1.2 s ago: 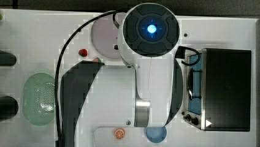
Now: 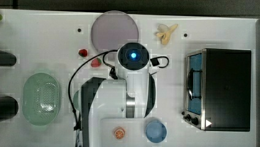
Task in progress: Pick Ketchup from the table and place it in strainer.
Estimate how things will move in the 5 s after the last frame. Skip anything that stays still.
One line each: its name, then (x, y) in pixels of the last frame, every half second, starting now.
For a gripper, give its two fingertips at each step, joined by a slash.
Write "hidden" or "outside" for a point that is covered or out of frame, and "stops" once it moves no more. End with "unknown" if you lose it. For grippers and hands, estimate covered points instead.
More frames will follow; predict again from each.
red ketchup bottle: hidden hidden (125, 88) (125, 88) (123, 82) (121, 75) (87, 71) (52, 91) (46, 98) hidden hidden
gripper: (138, 86)/(119, 77) (137, 84)/(119, 84) (135, 83)/(118, 85) (133, 86)/(118, 87) (131, 84)/(119, 85) (128, 75)/(114, 76) (93, 74)/(76, 75) (54, 98)/(38, 98) (46, 102)/(27, 100) (56, 100)/(37, 96) (71, 96)/(50, 86)

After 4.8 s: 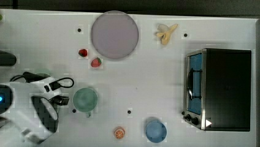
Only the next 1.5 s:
gripper: (65, 99)/(45, 92) (90, 87)/(67, 70) (162, 87)/(147, 61) (178, 96)/(166, 69)

